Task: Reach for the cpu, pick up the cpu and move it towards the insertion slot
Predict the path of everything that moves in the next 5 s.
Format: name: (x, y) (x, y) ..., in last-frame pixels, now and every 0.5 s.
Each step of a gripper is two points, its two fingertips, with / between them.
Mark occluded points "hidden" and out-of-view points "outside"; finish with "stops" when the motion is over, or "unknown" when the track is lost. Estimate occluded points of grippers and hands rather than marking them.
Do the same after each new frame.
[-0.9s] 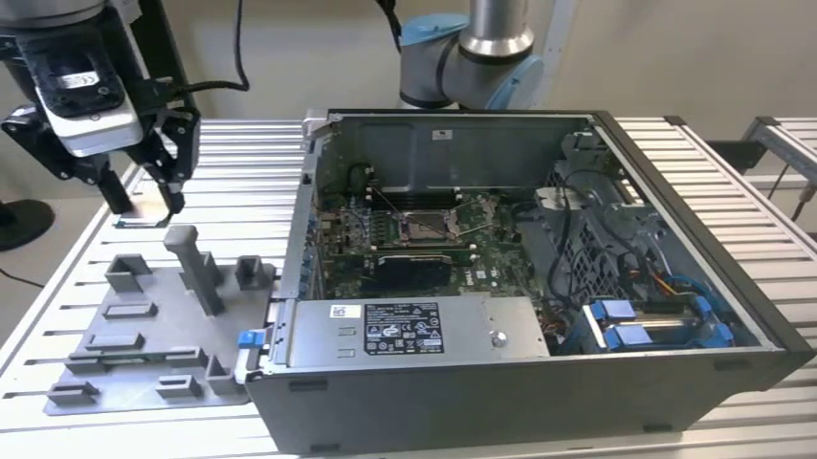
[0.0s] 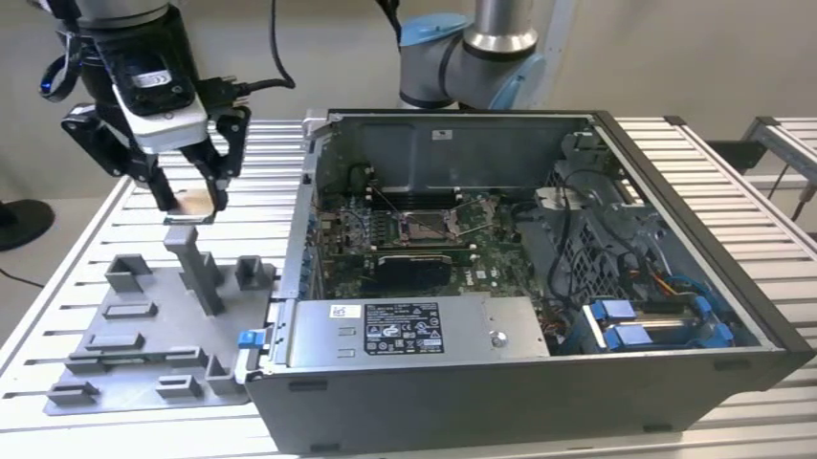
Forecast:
square CPU chip: (192, 207) (217, 205) (241, 204) (266, 203) (288, 202) (312, 200) (337, 199) (359, 198) (380, 194) (401, 187) (413, 177)
gripper: (207, 203)/(207, 203) (231, 202)/(231, 202) (255, 201)/(255, 201) (279, 200)/(279, 200) (301, 199)/(301, 199) (324, 198)/(324, 198) (347, 197)/(347, 197) (369, 196)/(369, 196) (391, 193)/(391, 193) (408, 183)/(408, 183) (419, 175)/(419, 175)

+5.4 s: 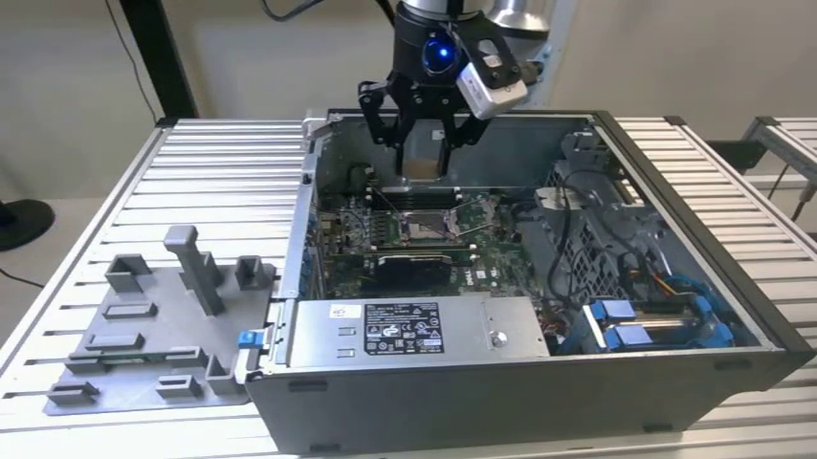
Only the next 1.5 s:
square CPU chip: (420, 171) (430, 164) (438, 158) (445, 153)
gripper: (427, 169)/(427, 169) (436, 163)/(436, 163) (444, 157)/(444, 157) (451, 151)/(451, 151)

